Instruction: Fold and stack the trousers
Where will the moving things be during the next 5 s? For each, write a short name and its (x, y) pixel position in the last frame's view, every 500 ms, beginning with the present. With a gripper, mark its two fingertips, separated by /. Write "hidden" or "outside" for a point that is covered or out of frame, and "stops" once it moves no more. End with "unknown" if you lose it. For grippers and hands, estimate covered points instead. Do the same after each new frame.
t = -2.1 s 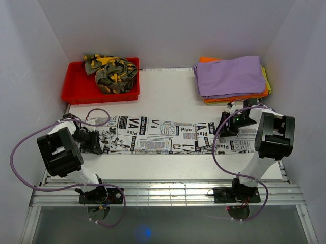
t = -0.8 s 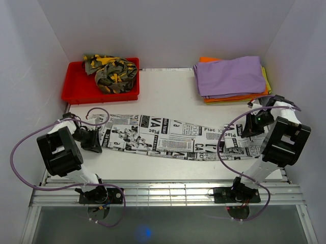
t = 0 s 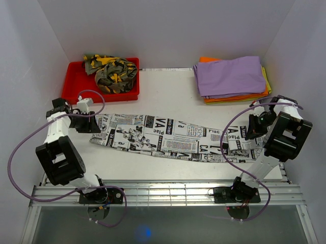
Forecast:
newspaper-print trousers: (176, 140) (176, 140) (176, 140) (173, 139) (171, 140) (171, 140) (171, 140) (171, 140) (171, 140) (170, 140) (170, 142)
robot's left gripper: (94, 131)/(101, 131) (96, 139)/(97, 138) (95, 139)/(95, 139) (86, 141)/(86, 141) (79, 139)/(82, 138) (79, 140)/(88, 138) (80, 147)/(87, 142) (83, 148)/(88, 142) (82, 148)/(87, 142) (82, 141)/(83, 141) (76, 134)/(76, 133)
robot's right gripper: (246, 139)/(246, 139) (246, 140)/(247, 141) (252, 138)/(252, 138) (257, 139)/(257, 139) (268, 149)/(268, 149) (267, 149)/(267, 149) (265, 151)/(265, 151) (265, 152)/(265, 152) (265, 152)/(265, 152) (265, 152)/(265, 152) (270, 146)/(270, 146)

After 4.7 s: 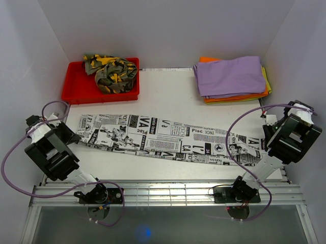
robot's left gripper: (80, 138)/(80, 138) (75, 132)/(76, 131) (78, 129)/(84, 127) (138, 130)/(139, 135) (143, 144)/(143, 148) (145, 147)/(145, 150) (149, 140)/(150, 144) (149, 141)/(149, 141) (148, 136)/(148, 136) (145, 136)/(145, 136) (147, 149)/(147, 149)
robot's right gripper: (266, 151)/(266, 151) (270, 148)/(270, 148) (262, 162)/(262, 162) (259, 152)/(259, 152) (261, 146)/(261, 146) (264, 147)/(264, 147) (265, 141)/(265, 141) (267, 139)/(267, 139) (269, 137)/(269, 137) (272, 141)/(272, 141) (267, 146)/(267, 146)

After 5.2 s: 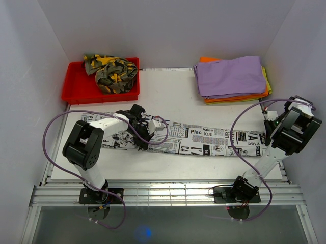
newspaper-print trousers: (170, 137) (170, 137) (168, 137) (167, 136) (165, 136) (164, 137) (164, 142) (164, 145) stops
robot's left gripper: (147, 149)/(147, 149) (147, 149)/(147, 149) (136, 135)/(139, 138) (102, 137)/(106, 138) (93, 127)/(101, 129) (122, 102)/(130, 108) (123, 122)/(129, 127) (115, 101)/(127, 108) (129, 123)/(134, 127) (134, 127)/(135, 129) (135, 126)/(135, 126)
robot's right gripper: (267, 145)/(267, 145) (268, 141)/(268, 141) (265, 149)/(265, 149) (265, 151)/(266, 151) (256, 147)/(267, 148) (227, 122)/(234, 116) (198, 114)/(203, 107) (188, 97)/(196, 86) (165, 109)/(171, 102) (160, 113)/(166, 107) (159, 112)/(165, 108)

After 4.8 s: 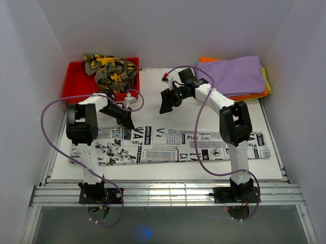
newspaper-print trousers: (164, 145) (164, 145) (164, 146) (165, 148) (164, 148) (163, 147) (164, 144) (163, 143) (161, 138) (160, 131) (163, 132)
robot's left gripper: (135, 129)/(135, 129) (133, 124)/(133, 124) (134, 136)/(134, 136) (133, 141)/(133, 141) (132, 139)/(132, 139) (110, 114)/(116, 118) (116, 129)/(118, 130) (113, 117)/(119, 121) (134, 123)/(137, 126) (124, 111)/(133, 115) (100, 138)/(111, 141)
robot's right gripper: (159, 113)/(166, 108) (159, 111)/(163, 108) (156, 114)/(158, 113) (148, 124)/(150, 122) (143, 133)/(145, 130) (147, 129)/(147, 129) (149, 123)/(149, 123) (154, 113)/(160, 104) (177, 129)/(178, 126) (203, 133)/(210, 126) (221, 144)/(229, 140)

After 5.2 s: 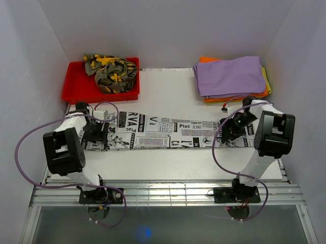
newspaper-print trousers: (162, 133) (161, 132) (161, 132) (161, 132) (158, 131) (154, 129) (151, 129) (149, 130) stops
robot's left gripper: (96, 142)/(107, 144) (93, 139)/(103, 141) (93, 139)/(104, 141) (92, 133)/(104, 134) (92, 129)/(104, 131) (97, 138)/(107, 139) (97, 138)/(107, 139) (97, 138)/(108, 139) (98, 138)/(108, 139) (100, 138)/(110, 139) (116, 116)/(124, 118)
robot's right gripper: (222, 142)/(231, 140) (243, 122)/(255, 121) (245, 138)/(255, 138) (254, 138)/(254, 138) (249, 117)/(249, 117) (189, 118)/(189, 118) (169, 120)/(169, 120) (161, 122)/(161, 122) (154, 126)/(154, 126) (145, 126)/(153, 124) (190, 129)/(196, 126)

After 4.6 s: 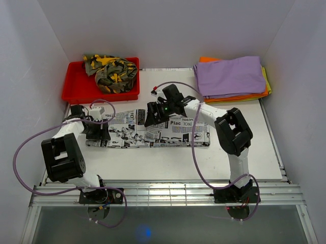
newspaper-print trousers: (148, 130) (148, 130) (148, 130) (149, 130) (149, 130) (154, 130) (171, 128) (174, 128) (165, 128) (162, 127) (162, 127)
robot's left gripper: (100, 138)/(110, 138) (119, 116)/(126, 118) (152, 132)/(156, 131) (150, 130)/(156, 130) (108, 113)/(116, 112) (84, 122)/(92, 117) (95, 136)/(103, 131) (112, 136)/(117, 131) (121, 135)/(121, 135) (125, 135)/(125, 135) (130, 135)/(130, 135)
robot's right gripper: (145, 125)/(153, 124) (192, 132)/(197, 130) (198, 146)/(202, 147) (213, 130)/(219, 130) (209, 130)/(215, 132) (208, 131)/(208, 131) (231, 120)/(231, 120) (223, 112)/(223, 112) (192, 107)/(192, 107) (162, 108)/(162, 108) (149, 116)/(149, 116)

